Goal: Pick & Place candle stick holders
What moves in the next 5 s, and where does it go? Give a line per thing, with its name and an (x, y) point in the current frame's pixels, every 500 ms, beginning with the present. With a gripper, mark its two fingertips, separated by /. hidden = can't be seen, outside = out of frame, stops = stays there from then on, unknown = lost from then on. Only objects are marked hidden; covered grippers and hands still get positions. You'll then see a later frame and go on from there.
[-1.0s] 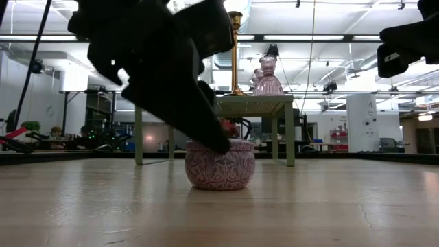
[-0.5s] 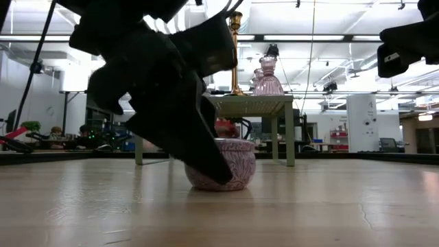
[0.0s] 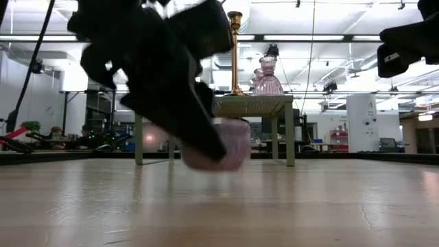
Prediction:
pink patterned round candle tin: (215, 145) (206, 122) (196, 99) (192, 86) (196, 90) stops
robot's left gripper: (225, 154)/(216, 153) (205, 72)/(204, 60) (192, 78)/(205, 73) (188, 91)/(202, 89) (193, 94)/(207, 91) (191, 93)/(208, 91) (192, 80)/(209, 76) (188, 64)/(197, 56) (167, 38)/(167, 38) (120, 68)/(120, 68) (97, 45)/(96, 44)

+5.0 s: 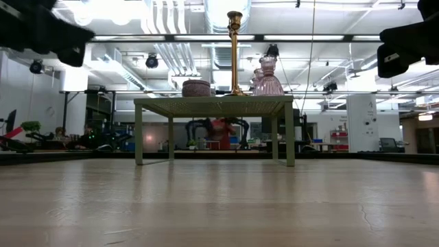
robot's left gripper: (97, 45)/(96, 44) (92, 53)/(91, 53) stops

